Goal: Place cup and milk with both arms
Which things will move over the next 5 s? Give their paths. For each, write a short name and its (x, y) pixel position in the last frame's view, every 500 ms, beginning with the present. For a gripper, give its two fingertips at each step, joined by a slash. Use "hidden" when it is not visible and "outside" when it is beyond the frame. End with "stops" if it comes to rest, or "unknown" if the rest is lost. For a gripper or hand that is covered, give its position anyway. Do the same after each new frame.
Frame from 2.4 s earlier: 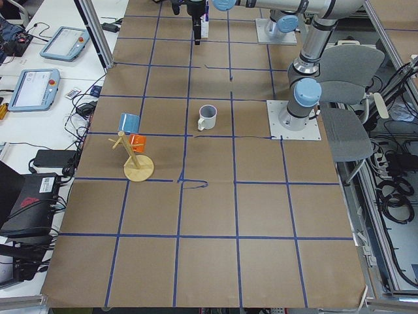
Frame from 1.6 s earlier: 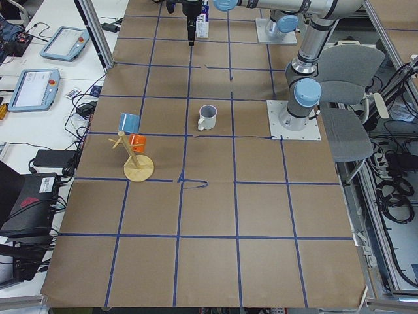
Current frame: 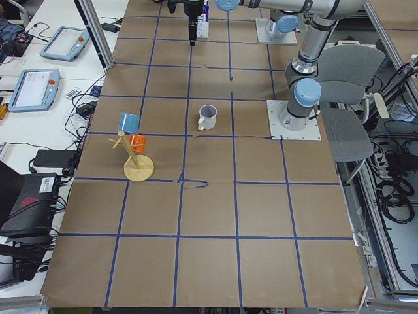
white mug: (208, 117) (208, 117) (208, 117) (208, 117) (208, 117) (208, 117) (209, 110) (215, 87) (220, 65) (225, 62) (229, 63)
blue and white milk carton: (202, 21) (202, 21) (202, 21) (202, 20) (200, 17) (198, 13) (195, 9) (194, 12) (194, 15) (197, 17) (201, 20)
left gripper: (193, 46)/(193, 43) (199, 64)/(199, 61) (205, 82)/(205, 79) (210, 98)/(210, 95) (210, 108)/(210, 103) (209, 111)/(209, 108) (209, 102)/(209, 100) (213, 80)/(213, 78) (217, 58)/(217, 56) (222, 54)/(222, 52) (226, 55)/(226, 53)
right gripper: outside outside outside (201, 9)/(201, 4) (199, 5)/(199, 2) (199, 3)/(199, 1) outside outside (193, 3)/(193, 1) (196, 4)/(196, 2) (200, 6)/(200, 4)

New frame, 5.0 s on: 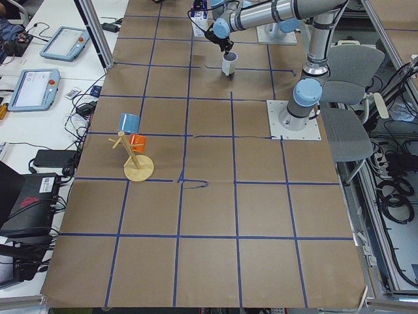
blue and white milk carton: (200, 19) (209, 25) (218, 31) (224, 37) (224, 43) (224, 45) stops
left gripper: (227, 56)/(227, 53) (217, 53)/(217, 50) (207, 49)/(207, 47) (200, 48)/(200, 45) (195, 49)/(195, 46) stops
right gripper: (199, 6)/(199, 3) (208, 12)/(208, 9) (218, 18)/(218, 16) (223, 24)/(223, 21) (224, 29)/(224, 27) (224, 32)/(224, 28) (224, 34)/(224, 29) outside outside outside outside

